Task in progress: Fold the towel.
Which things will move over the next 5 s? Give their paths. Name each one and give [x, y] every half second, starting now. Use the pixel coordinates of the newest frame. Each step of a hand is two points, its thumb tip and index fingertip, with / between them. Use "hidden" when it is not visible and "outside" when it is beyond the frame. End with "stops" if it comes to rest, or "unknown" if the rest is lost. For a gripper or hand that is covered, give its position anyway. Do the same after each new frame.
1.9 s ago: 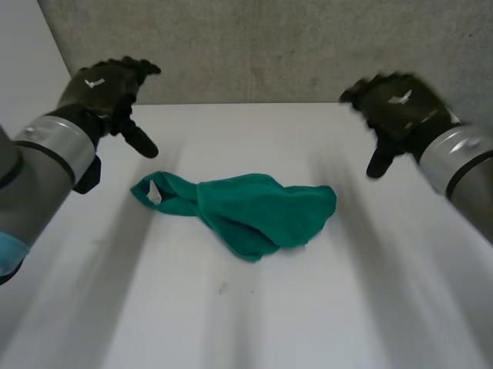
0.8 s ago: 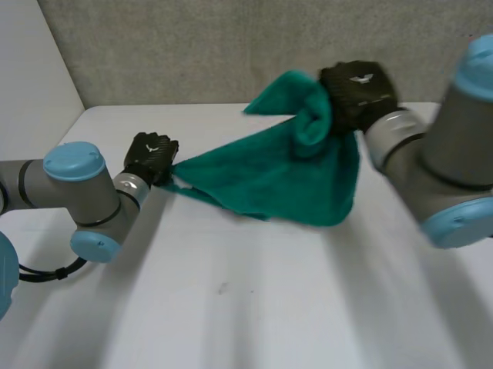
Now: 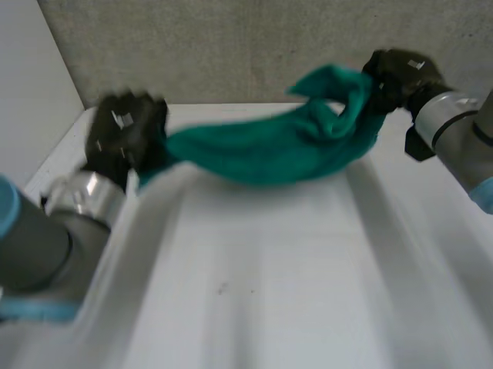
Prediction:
green towel: [282, 138] [281, 190] [284, 186] [270, 103] [264, 153] [263, 207] [263, 207] [263, 206] [265, 201] [275, 204] [279, 209]
left hand: [156, 163]/[163, 136] [193, 182]/[211, 116] [216, 188]/[226, 151] [174, 70]/[177, 46] [174, 159]/[181, 120] [174, 244]/[189, 189] [157, 206]/[170, 161] [159, 230]/[171, 196] [156, 243]/[167, 212] [146, 230]/[157, 207] [173, 232]/[185, 199]
right hand: [373, 109]/[365, 82] [347, 98]/[332, 65] [349, 84]/[337, 50] [381, 68]/[382, 39] [376, 152]/[370, 110] [358, 215]/[340, 162] [315, 223]/[301, 206] [336, 228]/[329, 213] [421, 219]/[403, 194] [446, 230]/[420, 200] [442, 242]/[414, 212]

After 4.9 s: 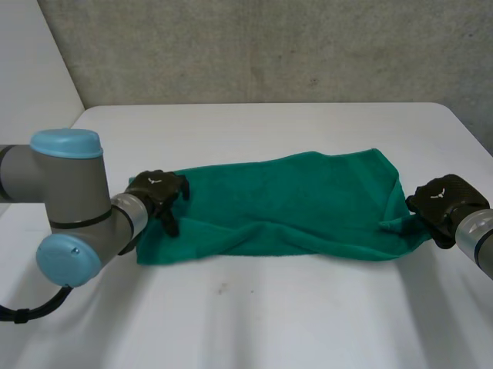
green towel: [279, 209] [278, 208] [266, 238] [241, 191] [230, 168] [228, 178] [226, 177] [241, 181] [236, 188] [233, 193] [261, 219]
left hand: [174, 233]/[186, 197] [170, 229]/[178, 208] [138, 262]/[148, 238] [112, 120]/[121, 102] [112, 75]/[119, 51] [119, 114]/[125, 82] [122, 115]/[128, 85] [112, 135]/[120, 110] [123, 163]/[131, 139] [131, 189]/[139, 166] [108, 259]/[124, 233]
right hand: [442, 244]/[414, 213] [443, 237]/[416, 207] [449, 263]/[415, 233] [458, 126]/[436, 107] [369, 161]/[344, 122] [274, 246]/[244, 202] [254, 241]/[230, 212] [353, 183]/[330, 154] [347, 202]/[325, 176] [347, 206]/[327, 183] [429, 250]/[392, 223]

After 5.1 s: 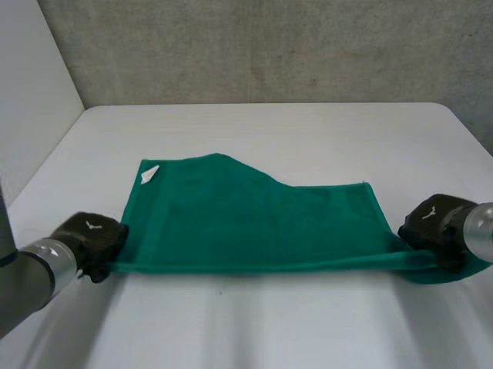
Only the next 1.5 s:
green towel: [267, 226] [269, 65] [265, 156] [275, 224]
left hand: [102, 276]/[120, 250] outside [114, 223]/[120, 198] [108, 233]/[123, 205]
right hand: [447, 267]/[405, 238] [480, 60]/[466, 45] [432, 185]/[409, 157] [451, 243]/[417, 213]

